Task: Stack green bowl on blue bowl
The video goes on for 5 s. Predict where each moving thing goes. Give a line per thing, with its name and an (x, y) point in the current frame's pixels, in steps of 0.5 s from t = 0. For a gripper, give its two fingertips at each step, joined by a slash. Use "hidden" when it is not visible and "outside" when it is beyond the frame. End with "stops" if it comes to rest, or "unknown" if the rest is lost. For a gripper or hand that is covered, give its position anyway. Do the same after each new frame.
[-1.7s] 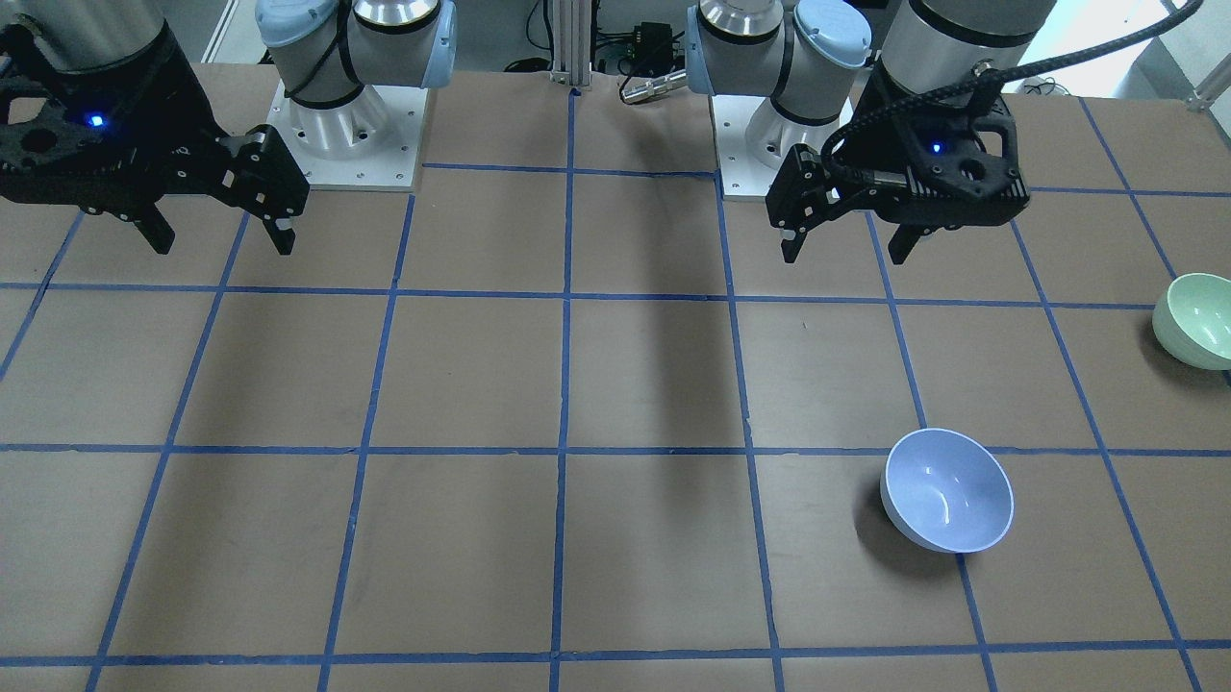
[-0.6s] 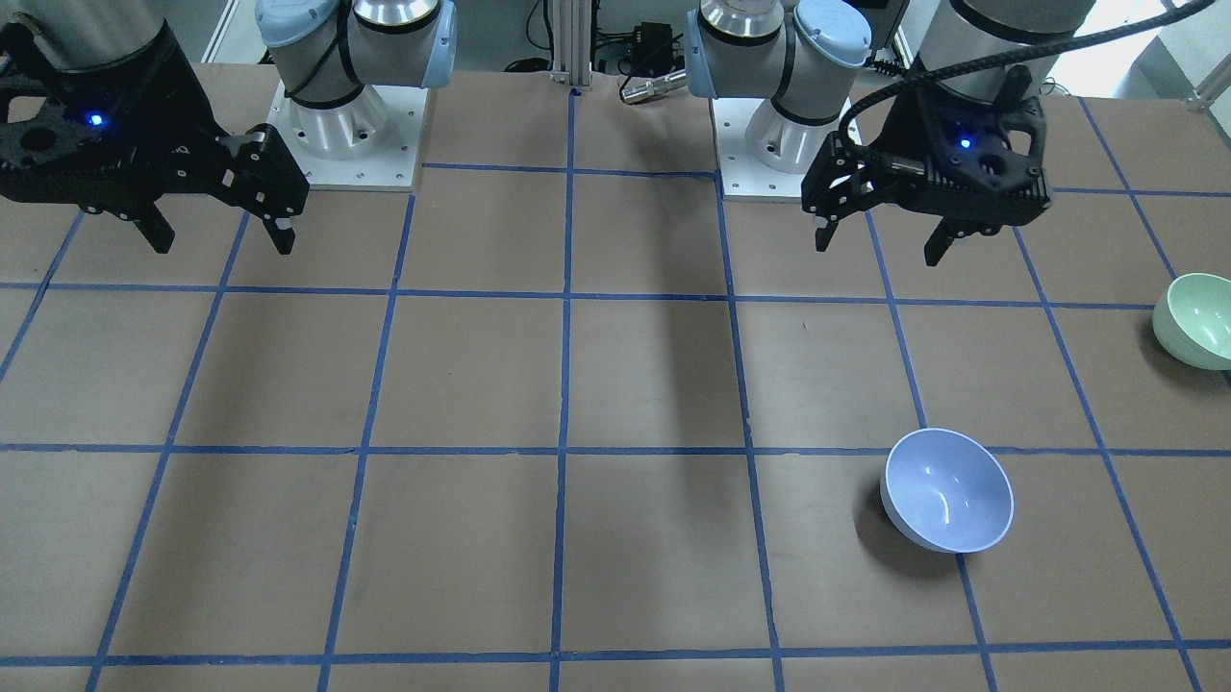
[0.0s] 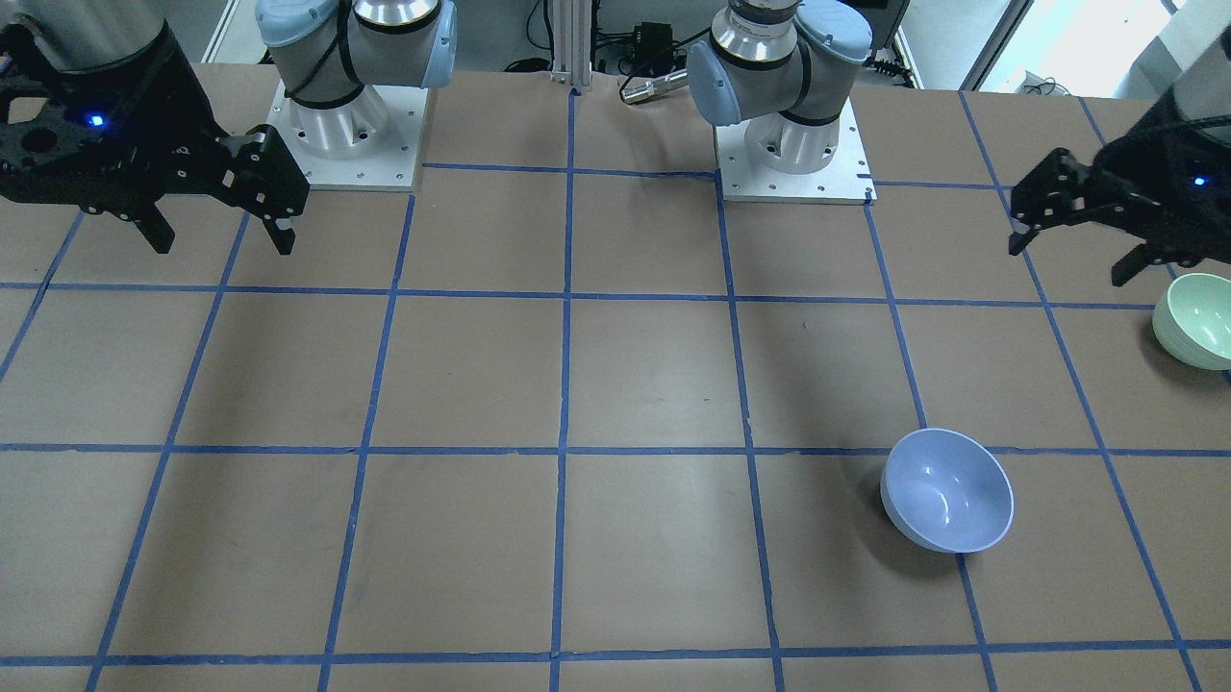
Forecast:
robot's left gripper: (1091, 275)/(997, 248) (1207, 280)/(1122, 242) outside/(1215, 218) outside outside/(1216, 262) (1210, 317)/(1185, 266) (1200, 319)/(1177, 270) (1189, 324)/(1170, 277) (1185, 325)/(1168, 282) (1181, 314)/(1176, 303) (1182, 312)/(1180, 304)

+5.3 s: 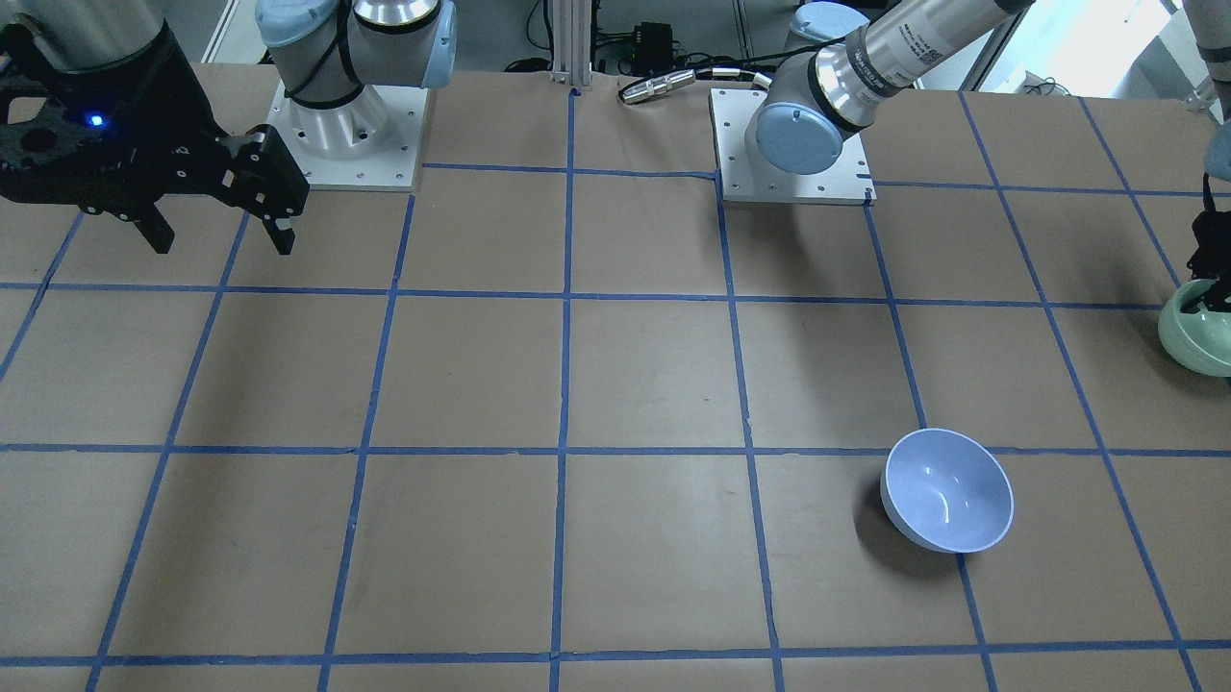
green bowl: (1208, 329) (1201, 373) (1193, 418) (1179, 459) (1106, 469) (1033, 480) (974, 488) (963, 486) stops
robot's left gripper: (1192, 309)/(1189, 302) outside/(1229, 304) outside (1146, 416)/(1144, 411) (1021, 452)/(1020, 448) (968, 448)/(967, 444) (951, 440)/(950, 436) (949, 433)/(948, 429) (949, 444)/(945, 424) (971, 456)/(956, 399) (1017, 386)/(980, 316)

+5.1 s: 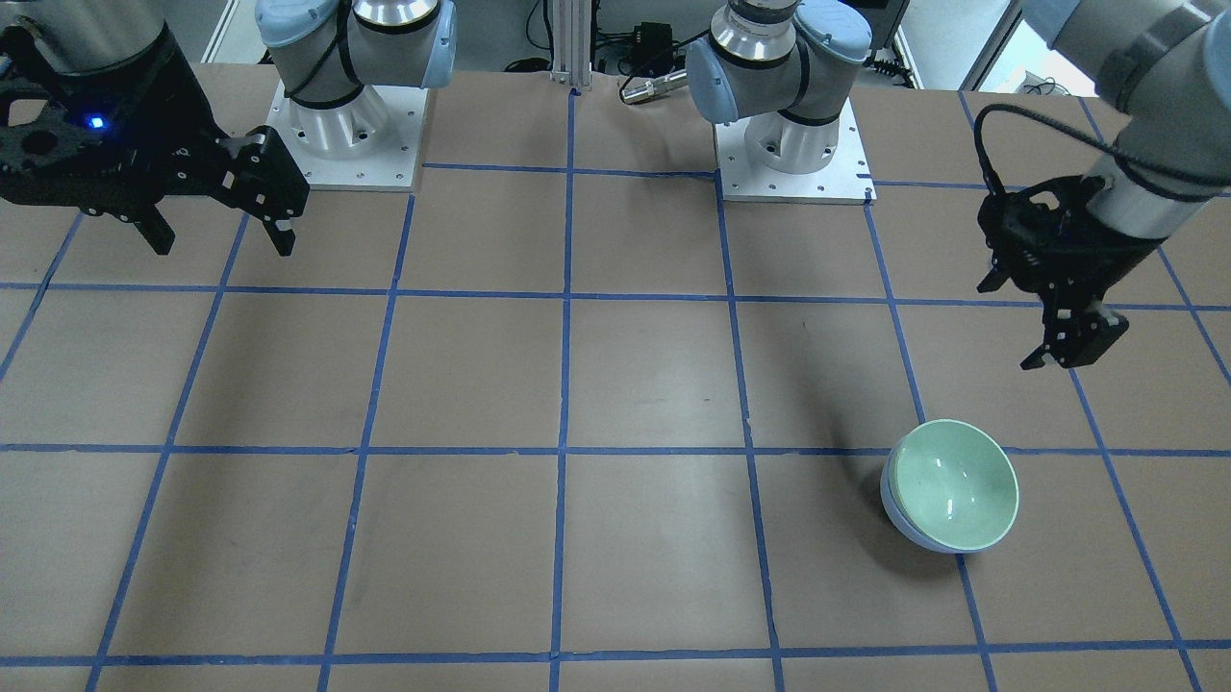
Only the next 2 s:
robot's left gripper: (1020, 374)/(982, 303) (1037, 286)/(966, 222) (966, 262)/(869, 227) (859, 256)/(762, 244) (850, 250)/(753, 242)

